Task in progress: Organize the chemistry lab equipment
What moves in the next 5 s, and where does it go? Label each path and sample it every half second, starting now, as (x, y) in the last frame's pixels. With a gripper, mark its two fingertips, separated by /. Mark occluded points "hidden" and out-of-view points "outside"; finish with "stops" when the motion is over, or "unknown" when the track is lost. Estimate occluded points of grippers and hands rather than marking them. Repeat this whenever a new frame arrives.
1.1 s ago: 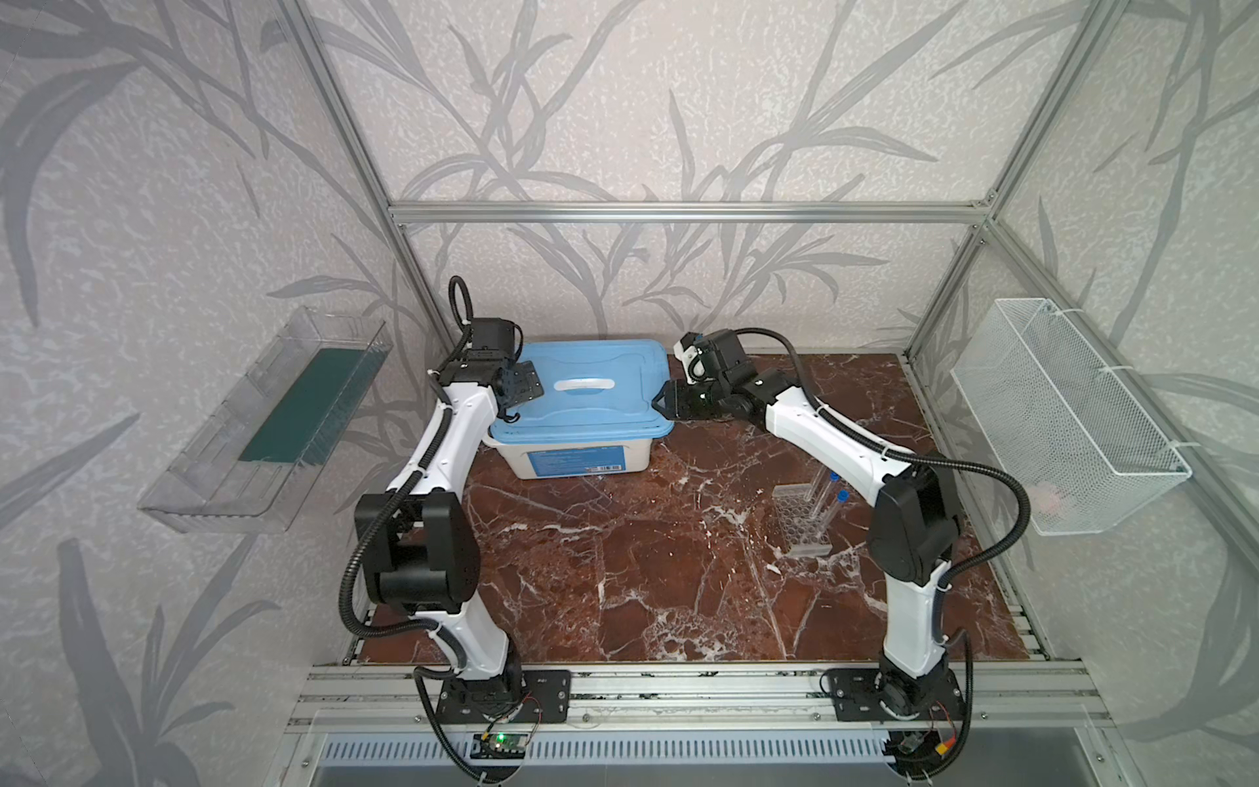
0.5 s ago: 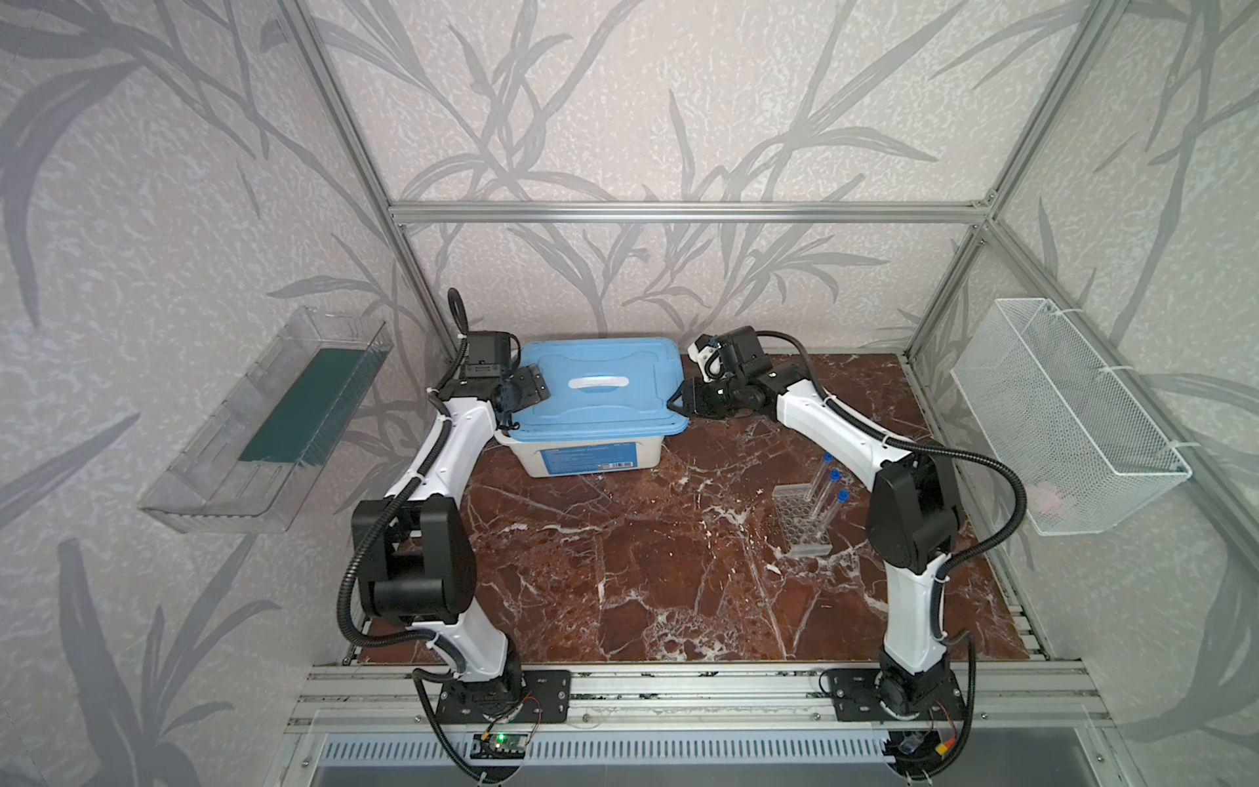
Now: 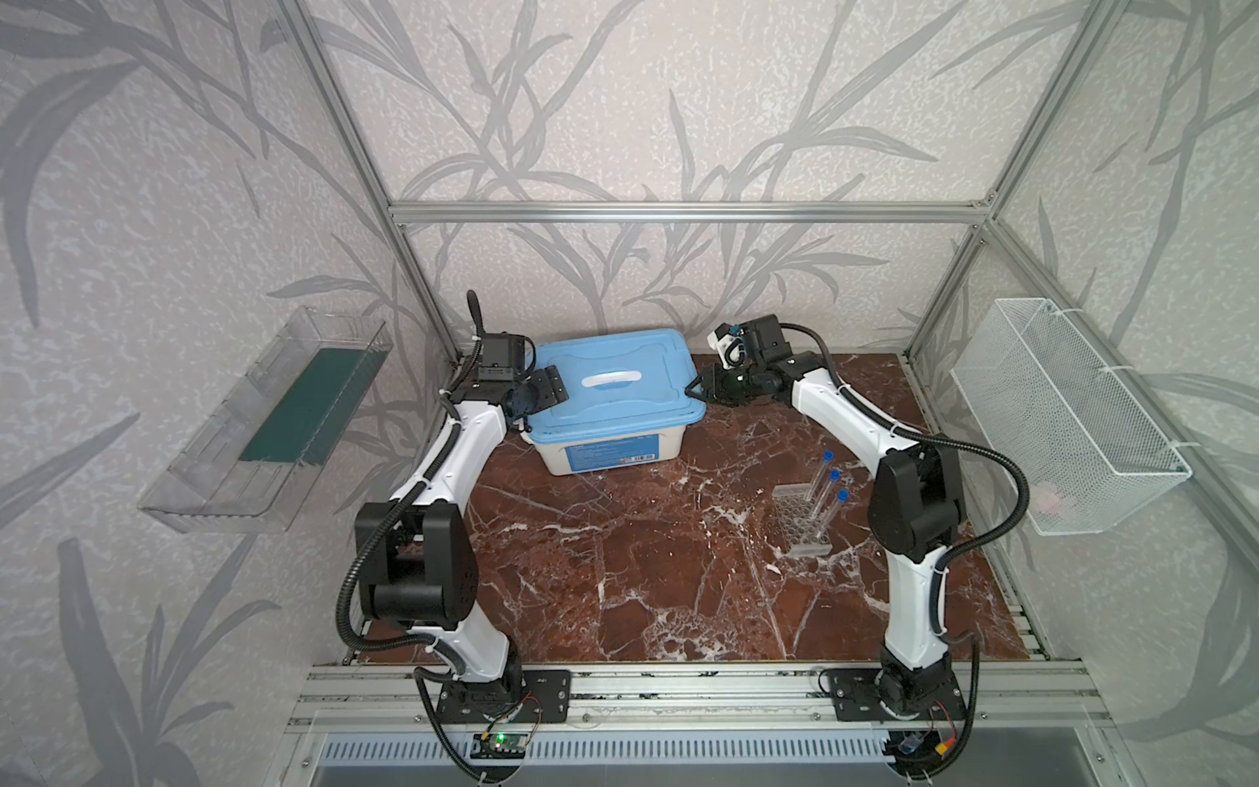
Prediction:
robot's left gripper: (524, 402)/(563, 386) (528, 405)/(564, 390) (525, 394)/(559, 381) (516, 409)/(559, 391) (511, 411)/(555, 393) (522, 409)/(562, 389) (530, 400)/(559, 387) (543, 393)/(561, 390) stops
robot's right gripper: (684, 392)/(697, 395) (683, 389)/(694, 392) (681, 388)/(695, 389) (681, 388)/(696, 387) (689, 387)/(703, 385) (689, 387)/(705, 384) (690, 384)/(705, 382) (694, 381)/(709, 379) (696, 380)/(732, 379) (681, 383)/(712, 392) (692, 383)/(714, 386)

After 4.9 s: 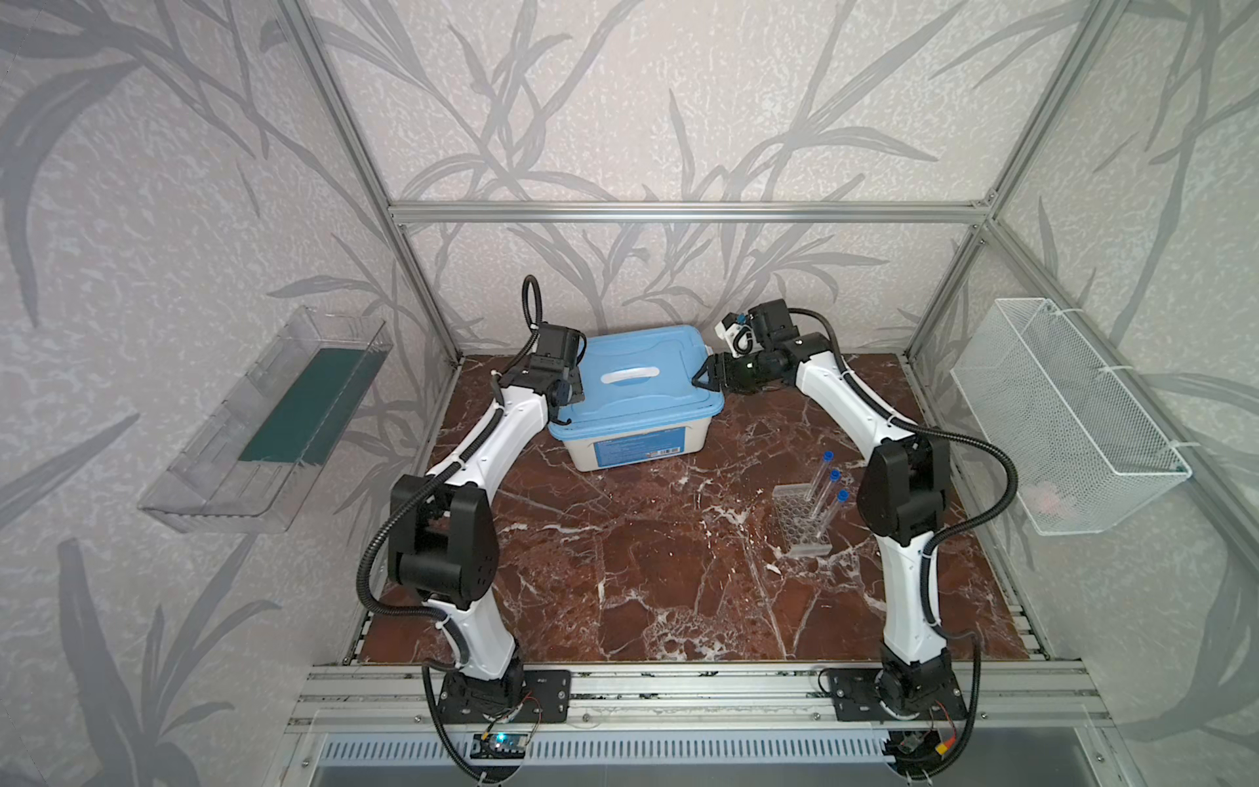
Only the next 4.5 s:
robot's left gripper: (548, 390)/(566, 387) (547, 387)/(564, 383) (535, 379)/(579, 371) (492, 417)/(544, 400) (489, 457)/(538, 444) stops
robot's right gripper: (691, 382)/(713, 385) (695, 389)/(712, 386) (683, 382)/(721, 373) (808, 369)/(859, 376) (854, 427)/(902, 446) (843, 463)/(890, 474) (830, 460)/(878, 465) (825, 461)/(873, 463) (817, 467)/(864, 467) (814, 461)/(862, 459)

